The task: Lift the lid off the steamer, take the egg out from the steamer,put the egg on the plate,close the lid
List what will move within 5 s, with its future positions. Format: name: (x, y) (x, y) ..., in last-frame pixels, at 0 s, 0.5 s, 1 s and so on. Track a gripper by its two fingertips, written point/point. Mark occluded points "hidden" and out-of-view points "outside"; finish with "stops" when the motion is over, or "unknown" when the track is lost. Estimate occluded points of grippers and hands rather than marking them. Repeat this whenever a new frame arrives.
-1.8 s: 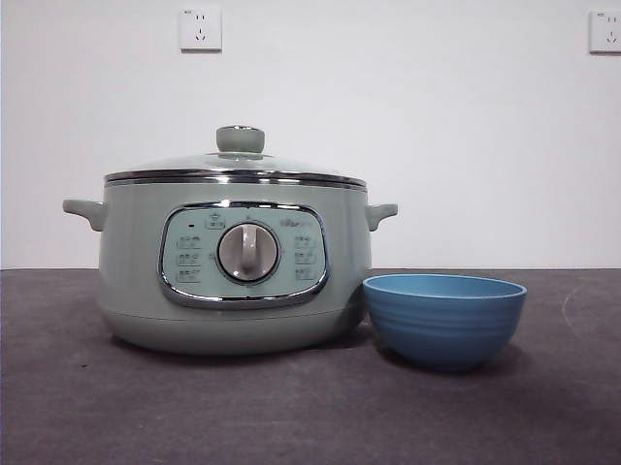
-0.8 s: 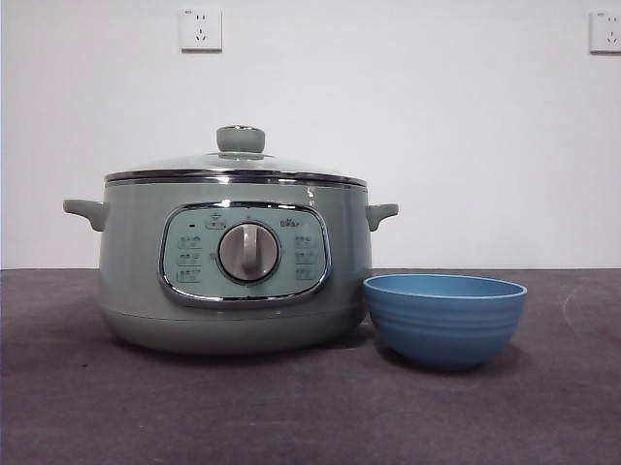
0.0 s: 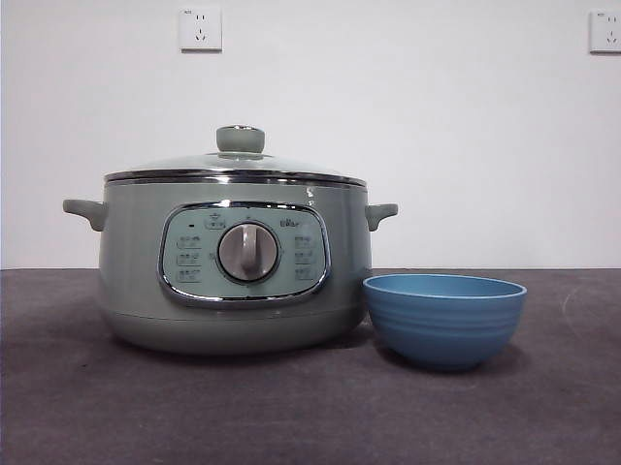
glass lid with green knob: (236, 163) (236, 163) (236, 163) (236, 163) (236, 163) (234, 157) (198, 93) (141, 2) hidden hidden hidden
left gripper: outside outside (153, 14)/(211, 2) (191, 101)/(254, 80) (214, 154)/(270, 150) (227, 145)/(267, 143) (223, 133)/(264, 130) outside outside outside outside
right gripper: outside outside outside outside outside outside outside outside (281, 40)/(355, 100) (199, 140)/(279, 175) (184, 227)/(264, 250)

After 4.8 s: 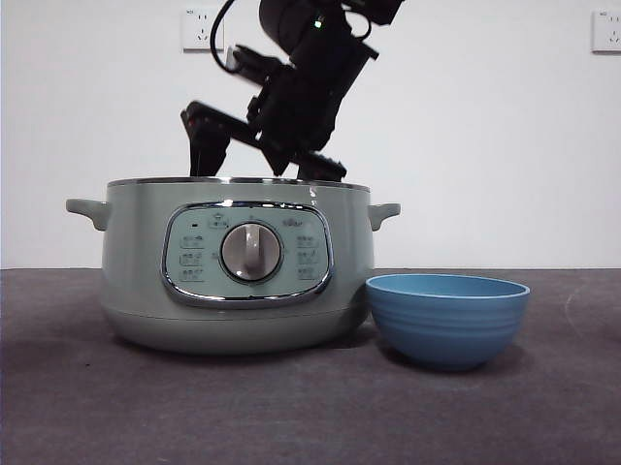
glass lid with green knob: hidden hidden hidden hidden hidden (97, 5) (95, 4) (104, 8) (177, 49) (229, 141) (235, 158)
brown egg: hidden hidden hidden hidden (487, 60) (451, 239) hidden hidden hidden hidden hidden
left gripper: outside outside outside outside outside outside outside outside (175, 21)/(221, 15) (221, 121)/(263, 118) (229, 146)/(270, 143)
right gripper: (190, 207)/(272, 232) (177, 251)/(255, 271) (193, 263)/(234, 273) outside (458, 63)/(499, 77) (410, 254)/(455, 258) (399, 331)/(447, 334) (368, 268)/(434, 276) outside outside outside

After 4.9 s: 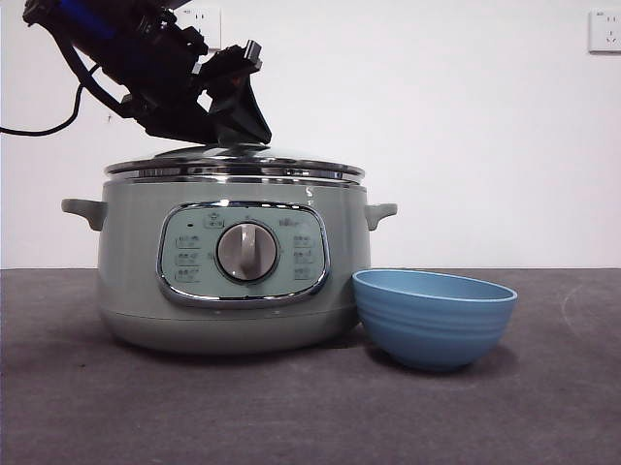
left gripper: (229, 145)/(270, 142) (229, 152)/(270, 150) (229, 153)/(270, 151) (199, 98)/(263, 81) (106, 5)/(170, 0) outside outside outside outside outside outside

